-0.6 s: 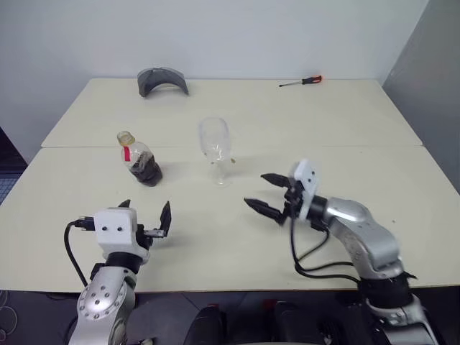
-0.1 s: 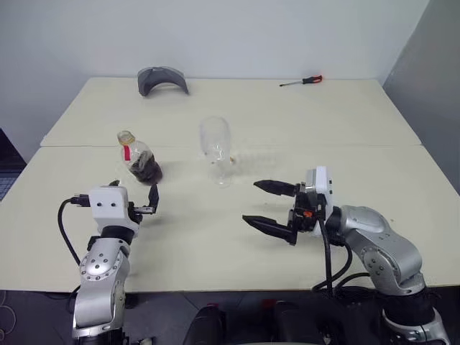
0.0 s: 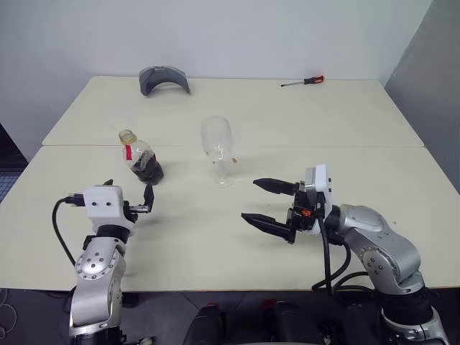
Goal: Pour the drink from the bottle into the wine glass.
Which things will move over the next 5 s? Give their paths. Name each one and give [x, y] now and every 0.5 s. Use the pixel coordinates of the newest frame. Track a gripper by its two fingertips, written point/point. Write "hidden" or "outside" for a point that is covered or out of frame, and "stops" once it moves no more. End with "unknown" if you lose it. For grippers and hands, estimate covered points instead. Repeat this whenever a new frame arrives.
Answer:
plastic bottle of dark drink: [142, 159] [142, 159] [142, 159] [144, 158] [148, 158] [157, 136] [165, 102] [163, 96] [160, 95] [163, 92] [164, 90]
left gripper: [112, 180]/[149, 183] [118, 169]/[154, 171] [123, 158]/[159, 160] [129, 152]/[162, 153] [133, 150]/[161, 150] [142, 126]/[169, 132] [154, 88]/[180, 106] [157, 79]/[173, 106] [158, 78]/[164, 108] [163, 75]/[161, 105] [165, 73]/[157, 102]
right gripper: [241, 214]/[253, 182] [240, 211]/[253, 179] [239, 207]/[254, 176] [242, 202]/[258, 173] [245, 200]/[262, 172] [240, 175]/[258, 149] [223, 141]/[244, 118] [210, 135]/[231, 115] [207, 130]/[229, 110] [204, 128]/[227, 107] [203, 128]/[225, 107]

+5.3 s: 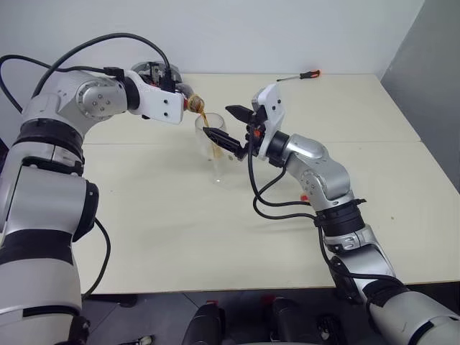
plastic bottle of dark drink: [163, 88] [165, 87] [165, 86] [165, 85] [164, 83] [165, 78] [165, 77] [167, 72] [158, 90] [148, 128] [139, 159]
left gripper: [165, 71]/[155, 101] [166, 70]/[155, 99] [166, 68]/[154, 97] [167, 68]/[154, 96] [165, 66]/[152, 95] [165, 61]/[153, 90] [165, 60]/[153, 89] [160, 56]/[170, 86] [146, 77]/[170, 96] [134, 117]/[160, 125] [122, 150]/[150, 149]
right gripper: [203, 128]/[225, 107] [203, 127]/[226, 106] [204, 126]/[227, 105] [204, 126]/[227, 106] [203, 126]/[226, 106] [204, 126]/[226, 106] [206, 125]/[229, 105] [208, 124]/[231, 104] [217, 148]/[237, 124] [230, 187]/[245, 157] [240, 216]/[252, 182]

